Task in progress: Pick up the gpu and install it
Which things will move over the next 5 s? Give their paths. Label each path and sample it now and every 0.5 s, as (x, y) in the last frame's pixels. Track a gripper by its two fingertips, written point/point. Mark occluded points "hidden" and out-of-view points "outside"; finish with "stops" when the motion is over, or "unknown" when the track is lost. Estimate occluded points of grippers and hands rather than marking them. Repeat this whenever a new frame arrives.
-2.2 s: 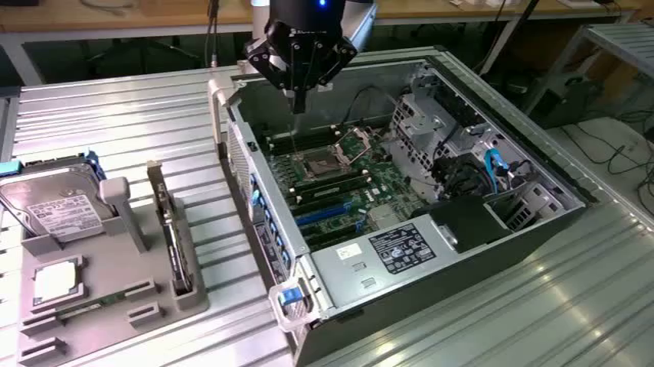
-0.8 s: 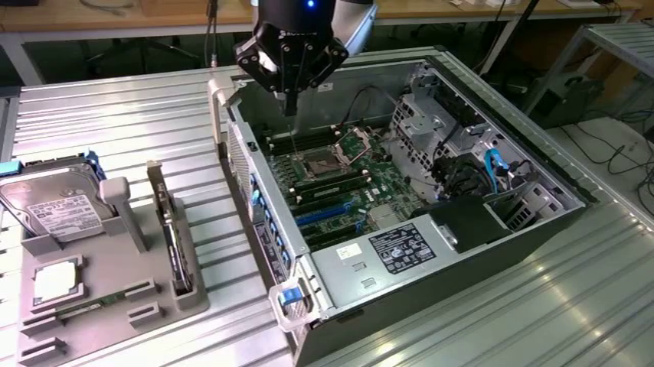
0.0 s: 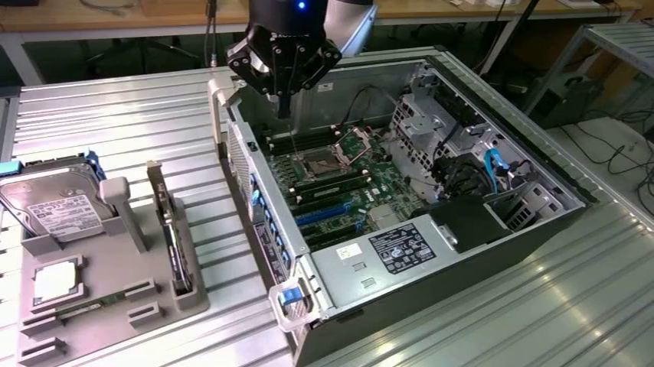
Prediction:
gripper: (283, 113)/(283, 113) (278, 115)/(278, 115) (273, 117)/(273, 117) (269, 119)/(268, 119) (264, 121)/(263, 121) (259, 123)/(259, 123) (255, 125)/(254, 125) (249, 127)/(249, 127) (243, 130)/(243, 130) (237, 134)/(236, 134) (228, 138)/(228, 138)

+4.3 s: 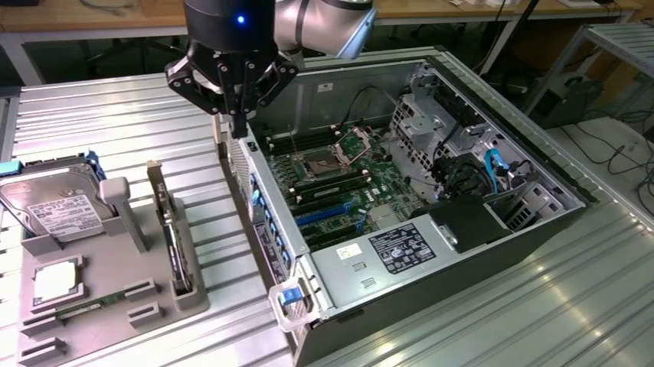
gripper: (239, 132)/(239, 133) (232, 137)/(231, 137) (224, 140)/(224, 140) (218, 144)/(218, 144) (211, 147)/(210, 147) (201, 150)/(201, 150) (190, 154)/(189, 154) (173, 160)/(173, 160) (162, 163)/(162, 163) (152, 167)/(151, 167) (142, 170)/(141, 170)

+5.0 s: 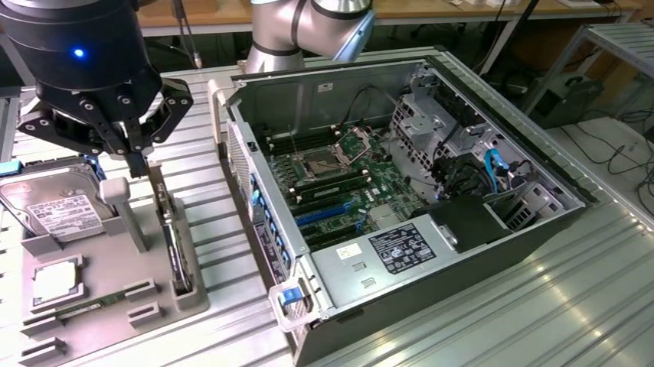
gripper: (142, 170)/(141, 170) (142, 170)/(141, 170) (142, 170)/(141, 170) (143, 170)/(139, 171) (156, 166)/(126, 173) (165, 163)/(115, 175) (169, 167)/(117, 179) (175, 172)/(124, 184) (177, 177)/(127, 189) (178, 182)/(130, 194) (180, 187)/(132, 199)

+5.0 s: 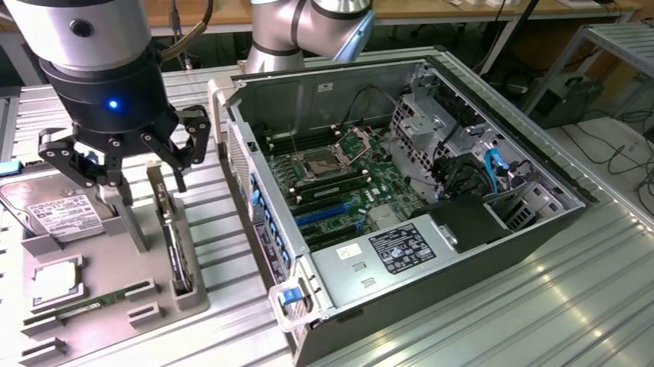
gripper: (180, 187)/(132, 199) (182, 195)/(135, 206) (183, 201)/(138, 214) (184, 209)/(140, 223) (185, 214)/(142, 227) (186, 218)/(144, 231) (187, 222)/(146, 235) (188, 224)/(147, 237) (189, 227)/(149, 240) (190, 232)/(151, 244) (191, 237)/(153, 249)

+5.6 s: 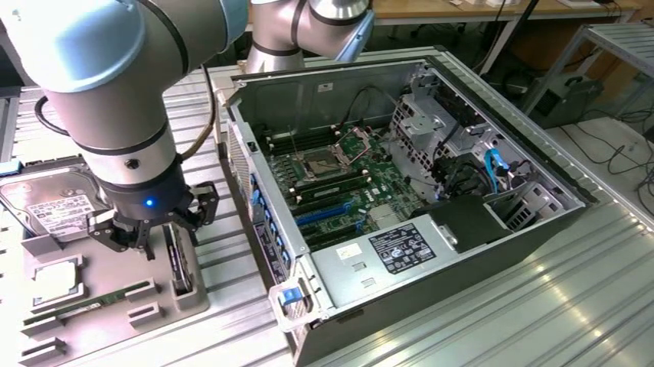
gripper: (193, 241)/(155, 254) (194, 245)/(156, 257) (194, 245)/(157, 257) (193, 246)/(162, 256) (193, 246)/(162, 256) (190, 248)/(165, 255) (189, 248)/(165, 255) (185, 250)/(168, 255) stops

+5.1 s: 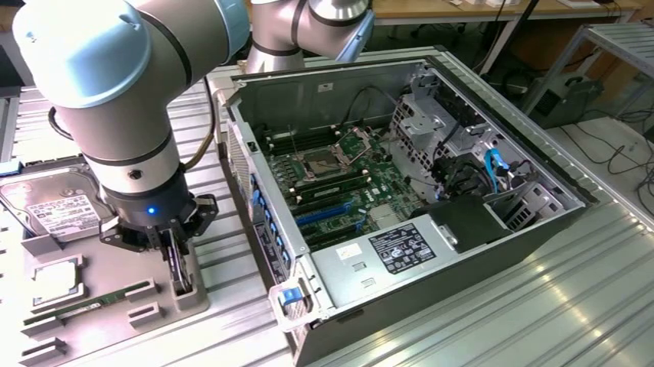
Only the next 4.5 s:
graphics card: (171, 233) (170, 232) (170, 231) (169, 229) (168, 226) (165, 218) (163, 213) (161, 207) (158, 200) (156, 195)
gripper: (184, 250)/(170, 254) (184, 250)/(170, 254) (183, 247)/(169, 251) (184, 245)/(170, 249) (182, 241)/(168, 245) (181, 234)/(166, 238) (179, 230)/(165, 234) (177, 223)/(162, 227) (174, 214)/(158, 218) (173, 213)/(157, 217)

